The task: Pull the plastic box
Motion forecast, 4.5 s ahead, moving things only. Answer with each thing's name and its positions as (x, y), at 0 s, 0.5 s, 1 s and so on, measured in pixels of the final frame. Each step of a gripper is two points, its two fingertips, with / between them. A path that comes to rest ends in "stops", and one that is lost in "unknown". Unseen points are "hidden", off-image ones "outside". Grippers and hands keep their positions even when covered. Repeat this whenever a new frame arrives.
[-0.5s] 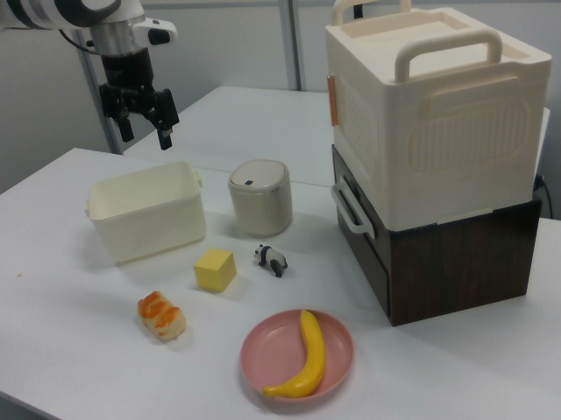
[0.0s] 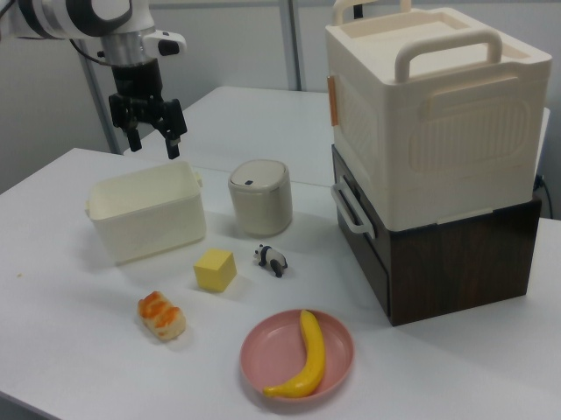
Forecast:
gripper: (174, 158)/(140, 151) (176, 167)/(140, 161) (192, 198)/(157, 192) (219, 246)/(182, 242) (216, 212)/(178, 209) (163, 174)/(123, 176) (166, 200)/(128, 207) (174, 208)/(134, 216) (182, 183)/(139, 188) unknown

